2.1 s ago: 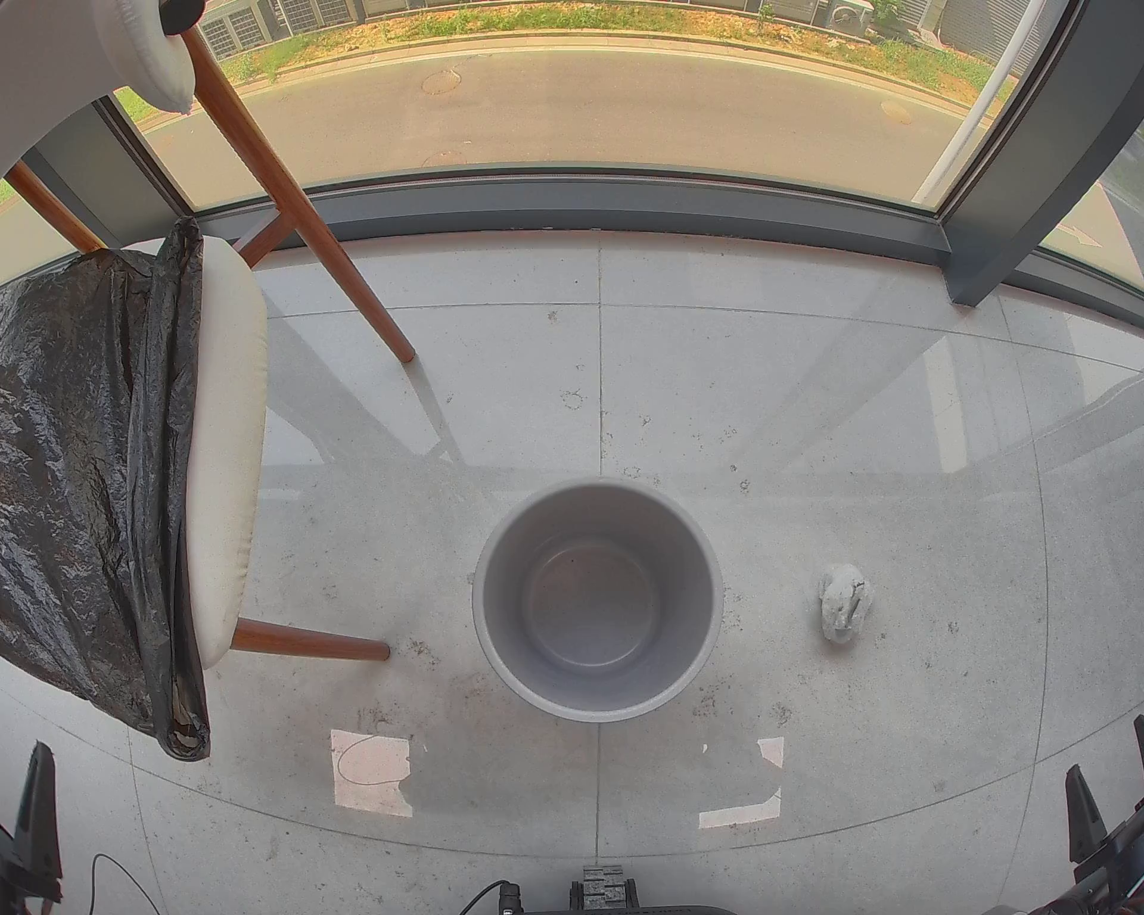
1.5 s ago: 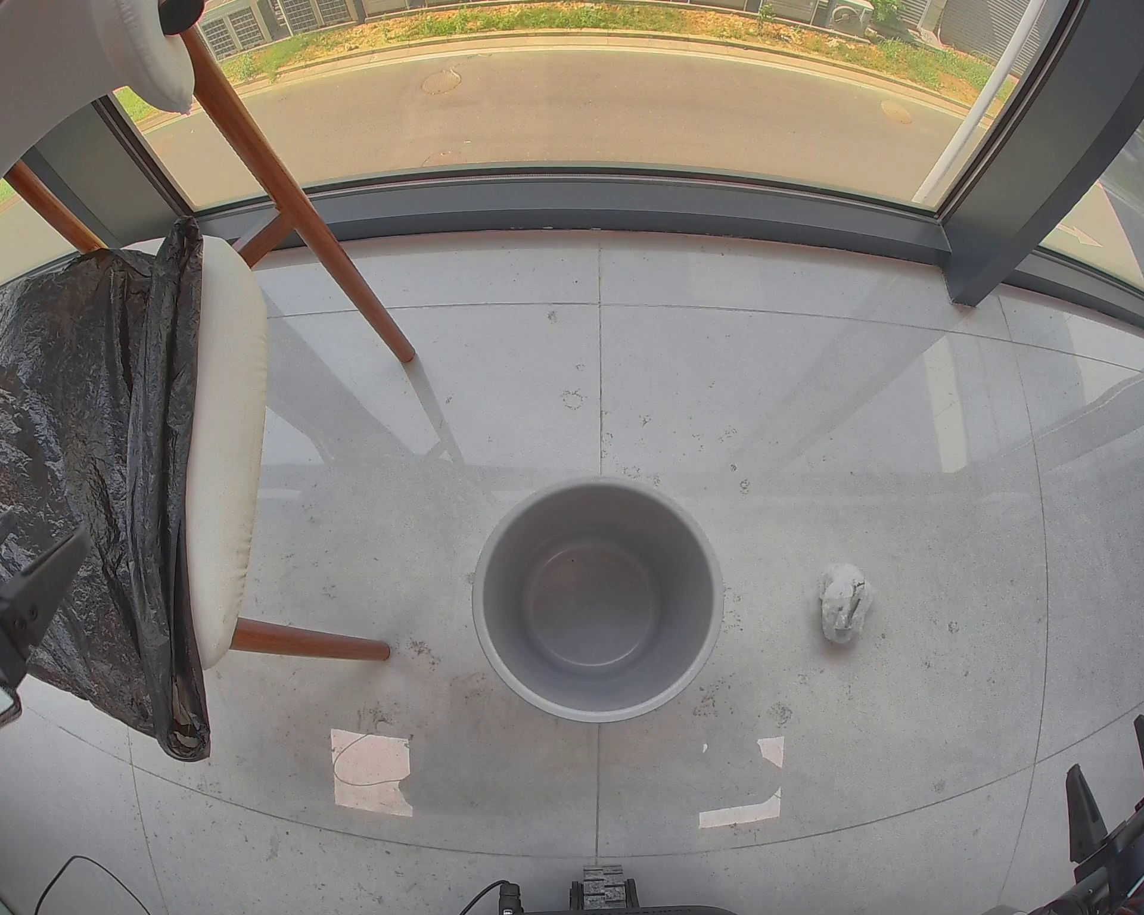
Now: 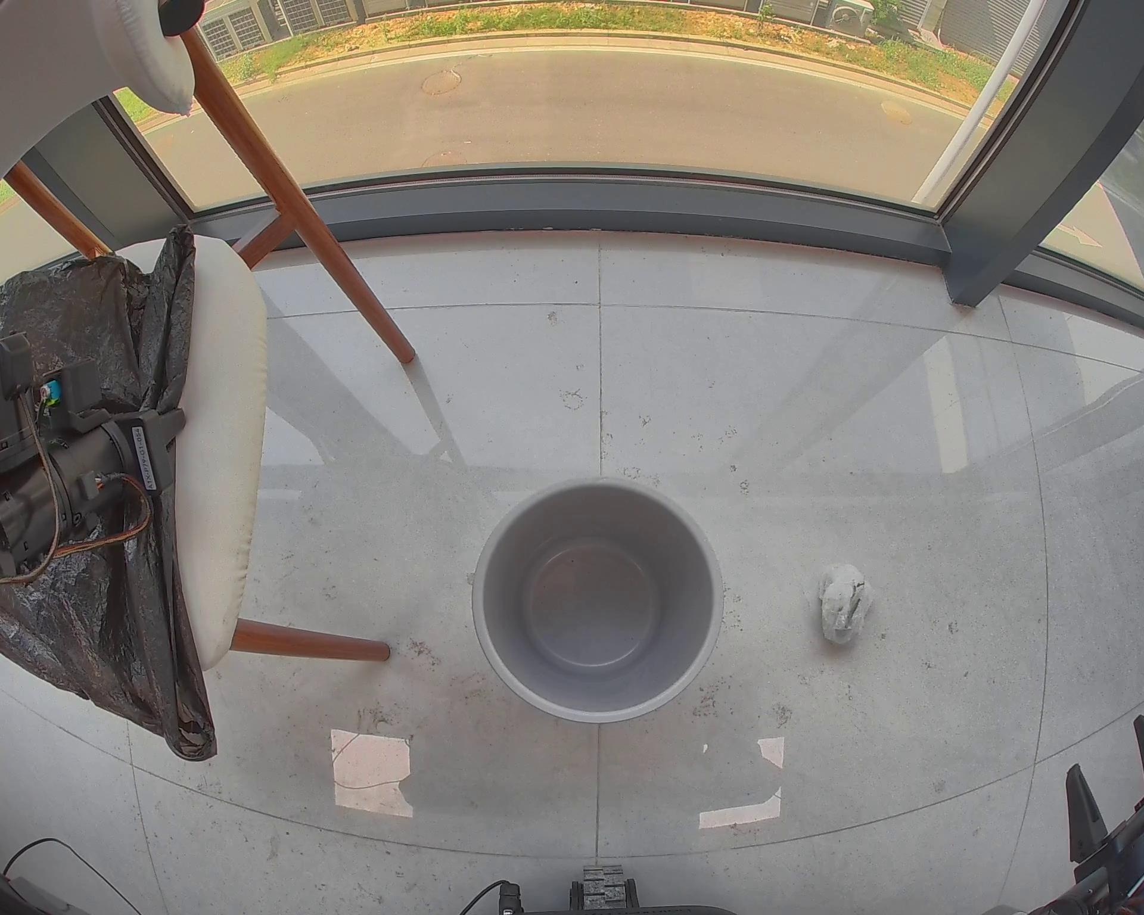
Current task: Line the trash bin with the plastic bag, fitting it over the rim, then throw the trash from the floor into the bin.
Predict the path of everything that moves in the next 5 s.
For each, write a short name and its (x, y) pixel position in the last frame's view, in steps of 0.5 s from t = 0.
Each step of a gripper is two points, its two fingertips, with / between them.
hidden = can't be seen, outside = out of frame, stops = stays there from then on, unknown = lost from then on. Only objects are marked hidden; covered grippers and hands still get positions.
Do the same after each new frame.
black plastic bag: (91, 490) (132, 533) (236, 513) (429, 500) (670, 522) (679, 617) (669, 565) (620, 613) (582, 608) stops
robot's left gripper: (178, 434)/(186, 433) (208, 493)/(214, 494) (316, 533)/(322, 539) (567, 564)/(575, 573) (793, 563)/(803, 571) (761, 620)/(769, 628) (749, 552)/(756, 558) (638, 661)/(644, 668) (606, 641)/(612, 649) (599, 658)/(605, 666) (596, 673)/(602, 681)
robot's right gripper: (1075, 767)/(1136, 723) (1075, 767)/(1136, 723) (1075, 767)/(1136, 723) (1075, 767)/(1136, 723) (1075, 767)/(1136, 723) (1075, 767)/(1136, 723) (1075, 766)/(1136, 723) (1073, 768)/(1136, 723) (1112, 734)/outside (1105, 586)/(1128, 579) (932, 446)/(952, 459)

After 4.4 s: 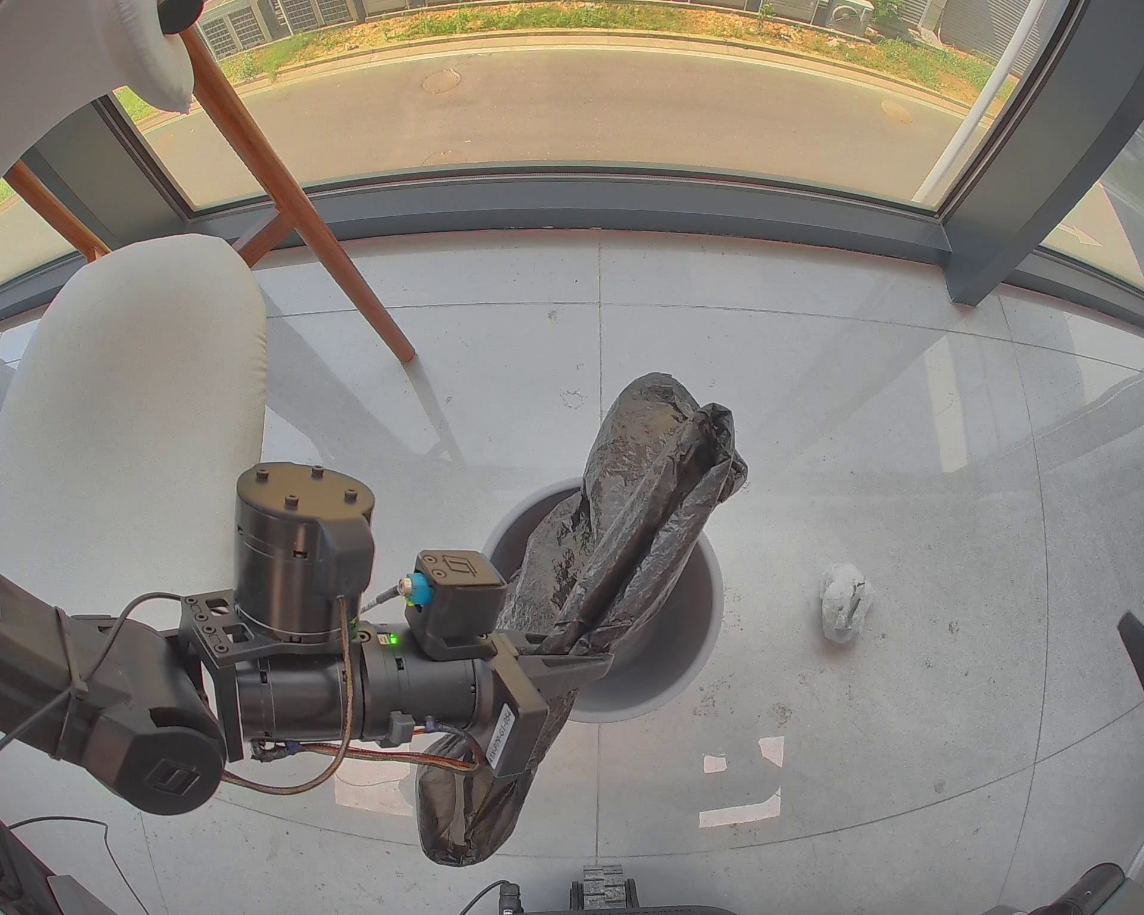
black plastic bag: (579, 608) (583, 613) (586, 618) (577, 636) (571, 641) (568, 626) (565, 611) (591, 619) (600, 622) (604, 626) (613, 627)
robot's left gripper: (600, 654)/(607, 661) (596, 671)/(602, 679) (597, 686)/(604, 694) (595, 700)/(601, 708) (584, 673)/(590, 681) (572, 616)/(579, 623) (581, 606)/(588, 611) (620, 617)/(627, 623) (638, 627)/(646, 632) (642, 608)/(650, 613) (632, 617)/(640, 622)
robot's right gripper: (1123, 619)/outside (960, 462)/(989, 481) (773, 419)/(775, 421) (659, 491)/(661, 491) (616, 623)/(618, 623) (622, 595)/(625, 595) (756, 465)/(758, 467) (725, 495)/(773, 524) (667, 502)/(744, 534) (663, 526)/(722, 545) (660, 532)/(663, 532)

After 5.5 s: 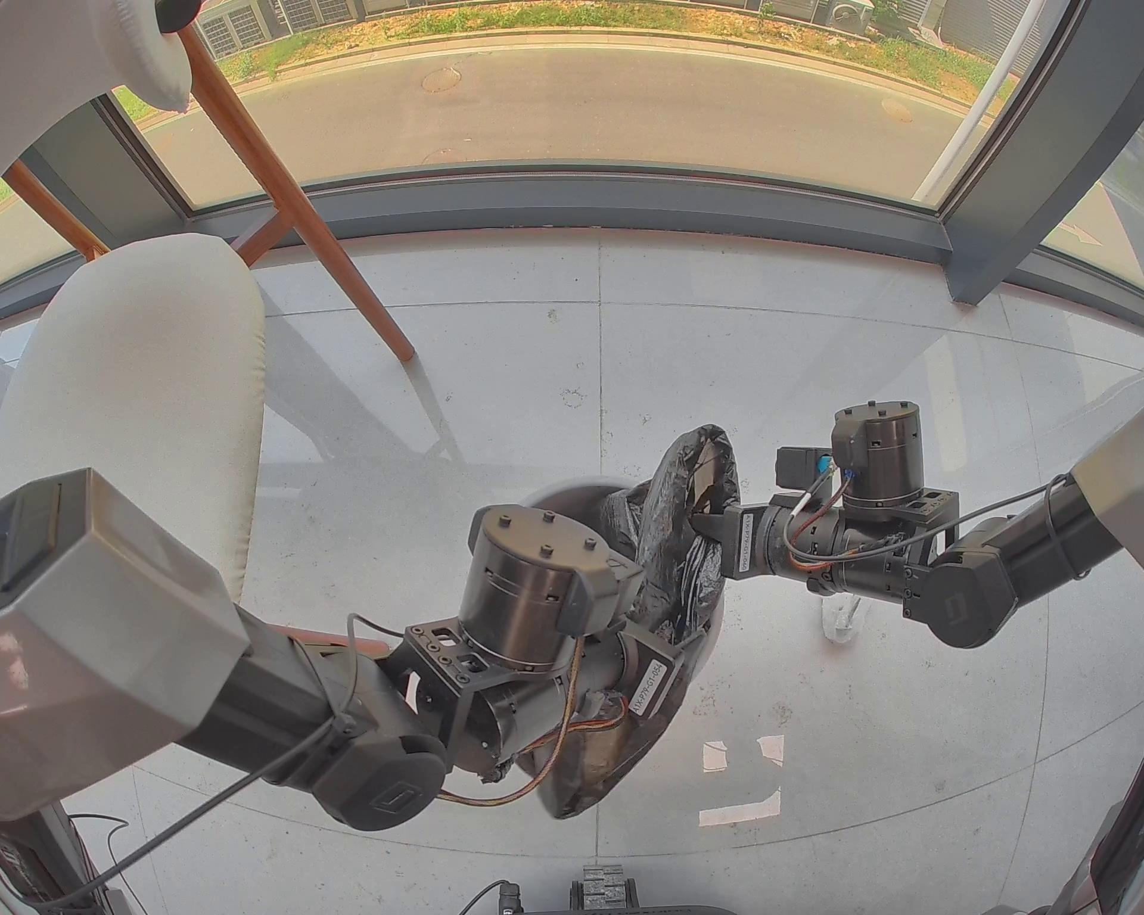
black plastic bag: (631, 618) (635, 615) (640, 615) (627, 611) (615, 599) (611, 579) (607, 587) (606, 593) (616, 589) (626, 586) (602, 598)
robot's left gripper: (610, 587)/(696, 637) (592, 596)/(690, 653) (643, 630)/(648, 633) (577, 578)/(582, 580) (512, 487)/(517, 488) (523, 464)/(528, 466) (528, 473)/(533, 475) (536, 466)/(541, 467) (532, 463)/(537, 465) (526, 475)/(531, 477) (466, 480)/(471, 482)
robot's right gripper: (696, 522)/(699, 522) (696, 533)/(700, 533) (700, 538)/(703, 537) (715, 534)/(718, 533) (743, 508)/(746, 506) (702, 511)/(753, 483) (684, 605)/(749, 590) (664, 607)/(735, 616) (702, 600)/(705, 601) (737, 578)/(740, 579) (749, 581)/(752, 580)

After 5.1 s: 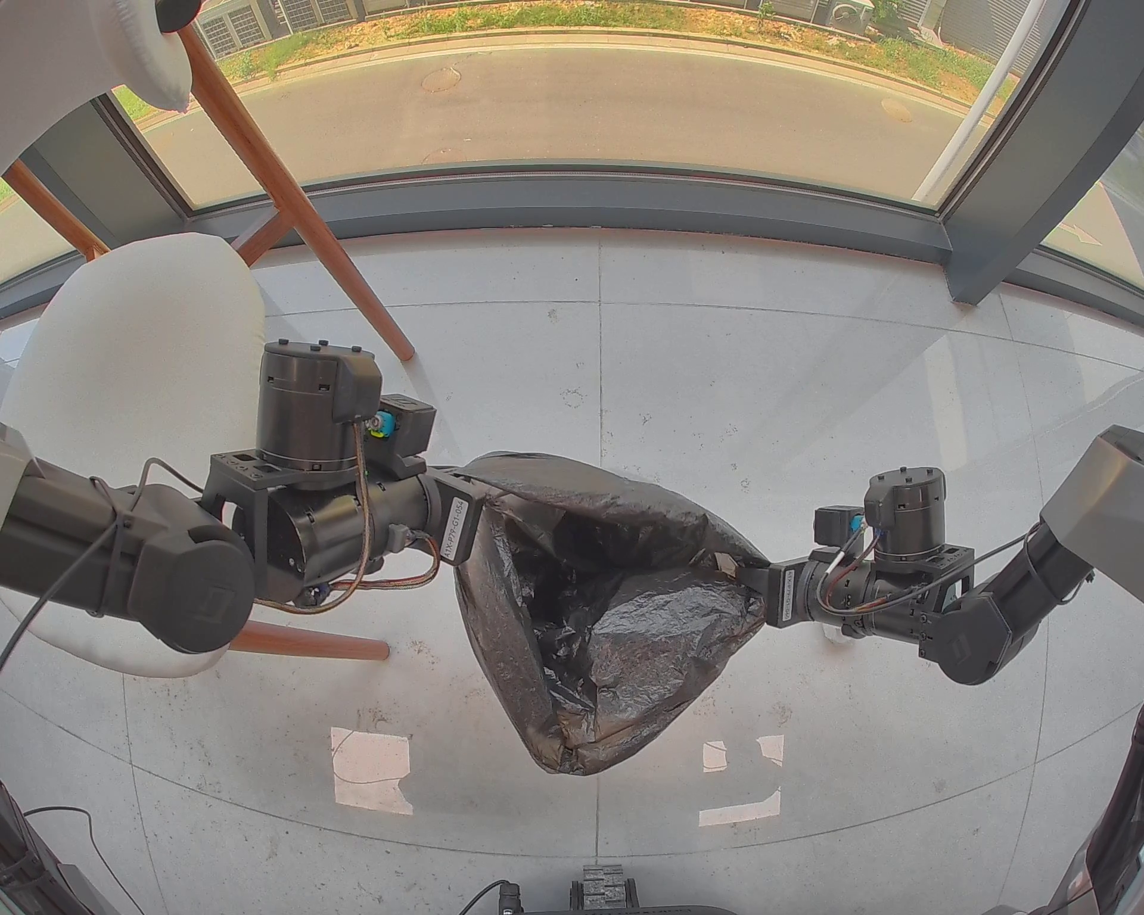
black plastic bag: (597, 600) (589, 592) (581, 584) (577, 578) (582, 576) (612, 576) (600, 574) (599, 583) stops
robot's left gripper: (461, 478)/(466, 480) (443, 490)/(448, 492) (450, 457)/(455, 459) (452, 444)/(457, 445) (453, 447)/(458, 449) (450, 466)/(454, 468) (443, 484)/(448, 486) (441, 492)/(446, 494) (413, 503)/(489, 528) (382, 455)/(489, 491) (381, 465)/(513, 535)
robot's right gripper: (739, 574)/(751, 571) (720, 537)/(789, 526) (681, 607)/(757, 605) (619, 637)/(700, 646) (665, 640)/(668, 640) (754, 625)/(757, 625) (712, 593)/(787, 592) (784, 483)/(855, 495) (831, 486)/(898, 497) (869, 536)/(930, 551) (833, 575)/(893, 582)

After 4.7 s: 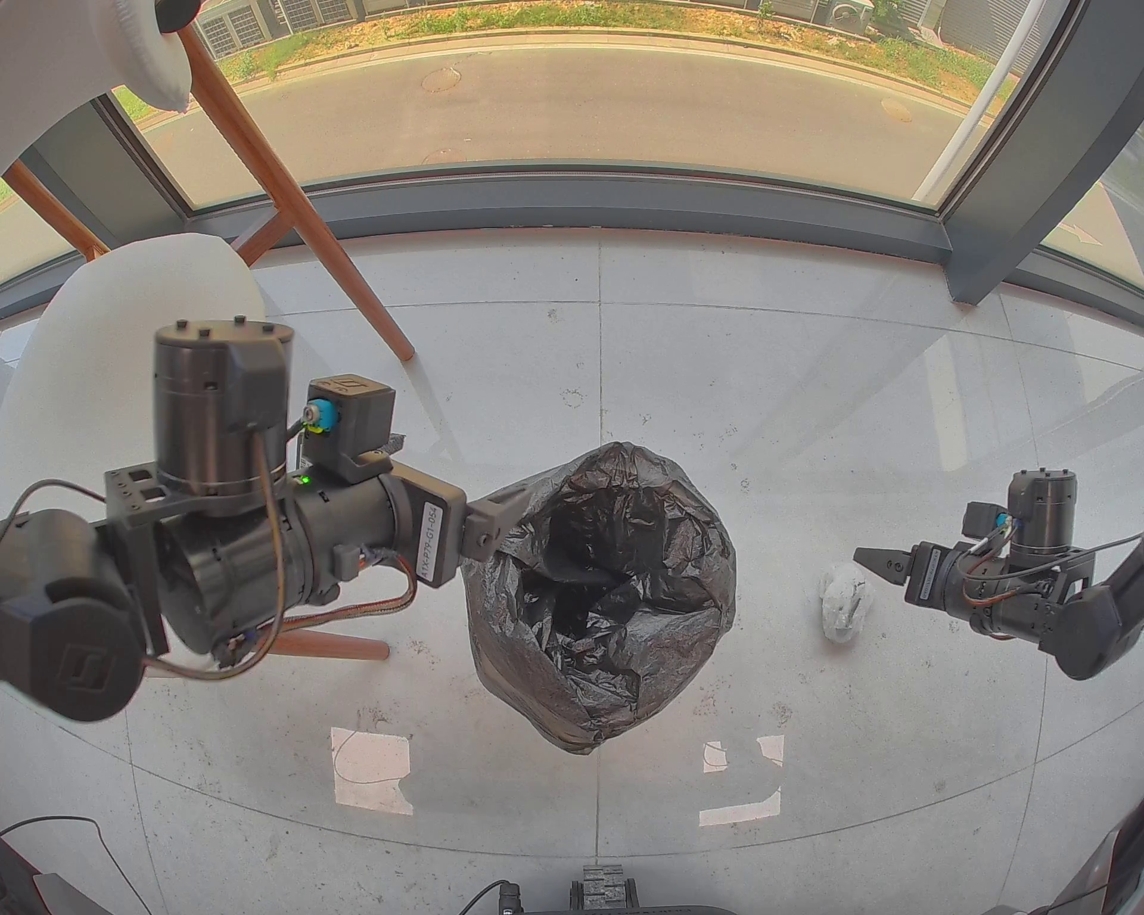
crumpled white trash: (844, 602) (844, 602) (844, 602) (844, 599) (878, 527) (767, 541) (665, 550) (595, 581) (603, 582) stops
robot's left gripper: (403, 447)/(522, 495) (350, 488)/(480, 572) (311, 483)/(445, 579) (309, 469)/(448, 564) (299, 453)/(440, 540) (301, 447)/(443, 533) (282, 431)/(426, 506) (177, 378)/(308, 392) (12, 568)/(95, 561) outside/(37, 698) (11, 744)/(56, 743)
robot's right gripper: (857, 556)/(917, 571) (830, 590)/(890, 596) (820, 602)/(878, 608) (852, 602)/(856, 602) (899, 530)/(903, 531) (785, 546)/(789, 546) (685, 555)/(690, 554) (680, 473)/(759, 484) (931, 405)/(987, 444) (1087, 560)/(1127, 580) (1098, 735)/outside

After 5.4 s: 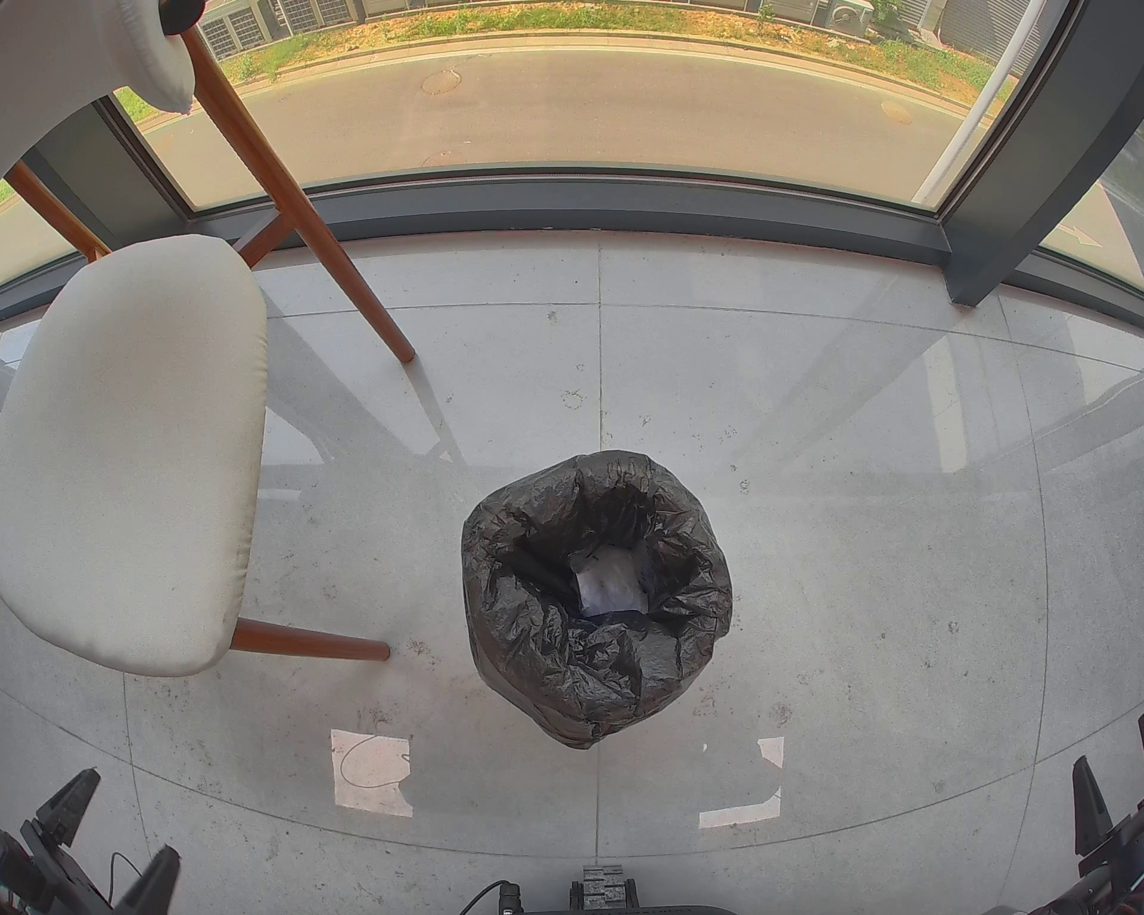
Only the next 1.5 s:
robot's left gripper: (99, 776)/(171, 846) (54, 761)/(119, 790) (78, 768)/(153, 822) (56, 763)/(128, 802)

